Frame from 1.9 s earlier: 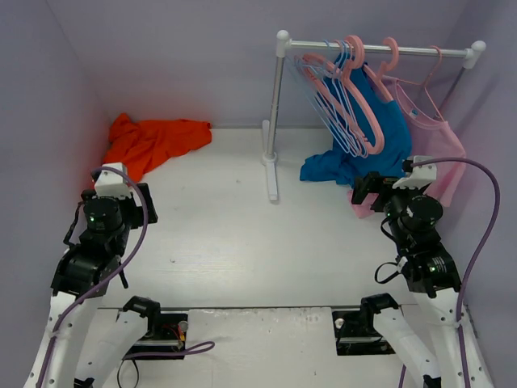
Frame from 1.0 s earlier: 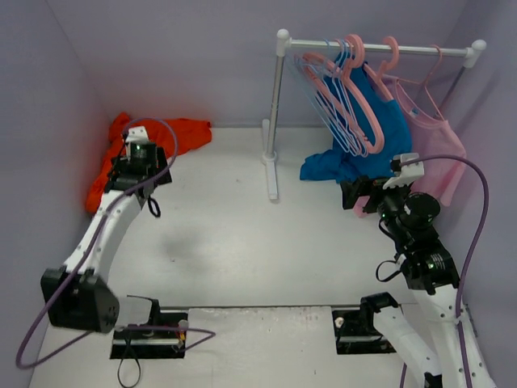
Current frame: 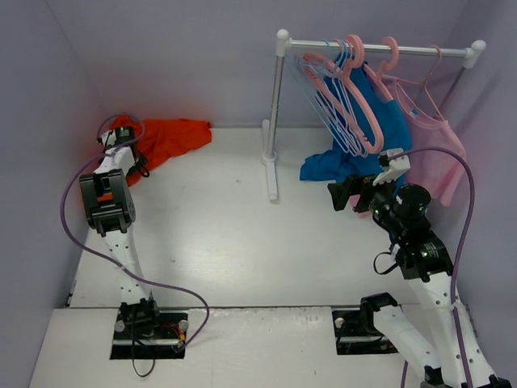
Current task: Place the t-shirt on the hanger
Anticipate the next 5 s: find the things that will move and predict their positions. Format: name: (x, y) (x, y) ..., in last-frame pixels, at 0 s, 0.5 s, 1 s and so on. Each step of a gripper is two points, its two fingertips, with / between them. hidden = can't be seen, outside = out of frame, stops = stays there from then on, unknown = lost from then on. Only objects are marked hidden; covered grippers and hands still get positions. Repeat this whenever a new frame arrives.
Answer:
orange t-shirt: (142, 152) (144, 156) (189, 187) (225, 212) (224, 211) (224, 210) (223, 209) (223, 208) (223, 207) (223, 206) (216, 160)
robot's left gripper: (122, 183)/(138, 170) (139, 179)/(141, 178) (202, 195)/(205, 195) (197, 213)/(220, 210) (182, 238)/(200, 232) (179, 242)/(196, 235) (177, 241)/(195, 235) (187, 240)/(197, 237) (193, 233)/(200, 231) (195, 230)/(197, 229) (162, 118)/(165, 118)
robot's right gripper: (329, 185)/(360, 179) (327, 184)/(358, 177) (317, 181)/(346, 172) (282, 201)/(304, 187) (242, 260)/(256, 243) (230, 278)/(242, 261) (231, 276)/(240, 266) (240, 269)/(241, 267) (240, 268)/(242, 267) (241, 265)/(242, 263) (242, 159)/(244, 157)

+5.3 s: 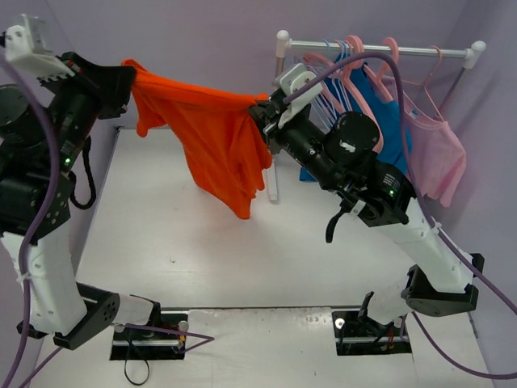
orange t-shirt: (212, 133) (202, 173) (198, 202) (203, 212) (207, 222) (211, 229) stops
robot's left gripper: (129, 69)/(132, 68) (116, 104)/(119, 104) (158, 111)/(161, 110) (119, 125)/(122, 125) (167, 189)/(169, 189) (192, 204)/(194, 203) (174, 155)/(195, 148) (144, 181)/(172, 178) (145, 200)/(173, 199) (148, 204)/(175, 203) (149, 203)/(176, 203)
robot's right gripper: (246, 105)/(249, 102) (235, 133)/(238, 130) (246, 131)/(248, 129) (252, 141)/(254, 138) (250, 203)/(251, 201) (259, 214)/(262, 212) (258, 168)/(276, 157) (328, 86)/(356, 78) (325, 108)/(341, 103) (324, 112)/(340, 107) (320, 117)/(338, 110)

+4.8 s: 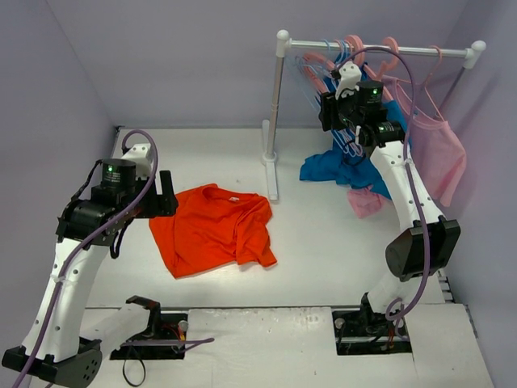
robot's right gripper: (320, 117)/(336, 111) (323, 113)/(341, 106) (320, 117)/(334, 111) (320, 118)/(325, 116) (321, 113)/(339, 106) (334, 101)/(346, 96) (322, 113)/(335, 109) (321, 116)/(334, 111) (324, 114)/(337, 110) (325, 115)/(339, 110) (323, 123)/(334, 118)

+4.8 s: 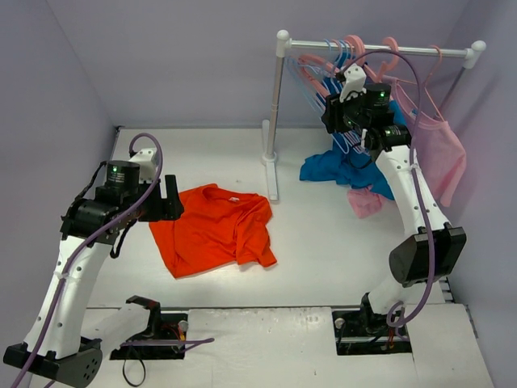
light blue wire hanger: (320, 98) (319, 97) (320, 97) (320, 98) (321, 98) (321, 95) (329, 84) (325, 127) (323, 145) (321, 156) (318, 162)
robot's left gripper: (155, 209)/(182, 208) (156, 209)/(183, 208) (158, 209)/(184, 208) (158, 209)/(184, 208) (158, 209)/(184, 208) (158, 209)/(184, 209) (160, 209)/(186, 208) (173, 215)/(198, 215) (183, 214)/(206, 215) (190, 195)/(208, 196) (190, 194)/(205, 195)
robot's right gripper: (323, 119)/(335, 114) (323, 132)/(334, 128) (328, 132)/(336, 129) (333, 127)/(339, 125) (333, 127)/(337, 126) (332, 126)/(334, 125) (342, 114)/(344, 113) (338, 161)/(340, 160) (338, 185)/(340, 184) (335, 194)/(337, 193) (332, 196)/(334, 195)

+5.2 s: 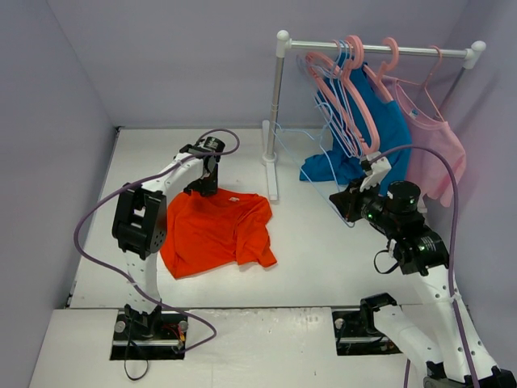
orange t-shirt: (211, 229) (211, 229) (211, 229) (211, 228) (211, 227) (211, 227) (211, 227) (210, 225) (204, 203) (202, 186) (200, 188)
light blue wire hanger: (317, 163) (313, 166) (308, 169) (279, 186) (261, 202) (255, 200) (252, 197) (245, 188) (234, 166) (228, 149) (221, 155)
robot's left gripper: (192, 194)/(206, 195) (194, 193)/(207, 194) (197, 196)/(201, 196) (193, 187)/(195, 187) (193, 182)/(195, 182) (192, 186)/(195, 187) (192, 186)/(194, 187) (194, 179)/(196, 179) (195, 133)/(198, 133) (196, 138)/(199, 139) (207, 140)/(209, 142)
robot's right gripper: (330, 196)/(332, 196) (328, 198)/(330, 198) (324, 201)/(325, 200) (305, 214)/(307, 213) (290, 227)/(291, 226) (285, 224)/(286, 223) (282, 221)/(283, 220) (275, 213)/(276, 212) (263, 180)/(264, 178) (263, 182)/(264, 180) (258, 177)/(259, 175)

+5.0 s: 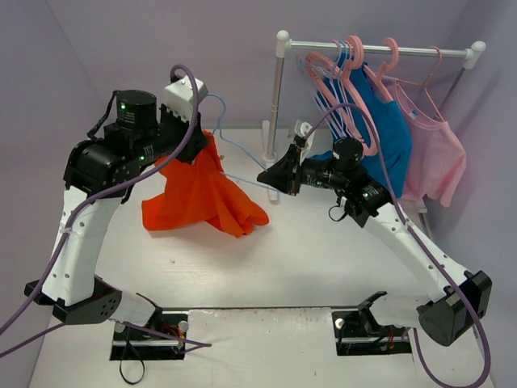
orange t-shirt: (200, 188) (191, 162) (188, 163) (193, 177) (192, 184) (191, 186) (190, 188) (188, 191) (184, 207) (181, 220) (181, 226)
light blue wire hanger: (221, 155) (210, 126) (213, 126) (216, 140) (216, 150) (215, 155) (213, 159) (213, 164) (208, 181) (201, 205) (196, 225)
robot's left gripper: (207, 140)/(209, 142) (199, 114)/(202, 116) (196, 128)/(212, 138) (168, 124)/(185, 139) (169, 127)/(180, 145) (180, 127)/(188, 143) (187, 144)/(191, 152) (192, 150)/(193, 153) (187, 174)/(189, 177) (174, 209)/(175, 212) (170, 224)/(172, 227)
robot's right gripper: (258, 176)/(259, 174) (250, 147)/(251, 145) (249, 153)/(250, 151) (251, 165)/(252, 163) (252, 173)/(252, 171) (253, 176)/(254, 174) (254, 181)/(254, 179) (254, 182)/(254, 180) (253, 184)/(257, 169) (263, 167)/(272, 156) (226, 210)/(234, 204)

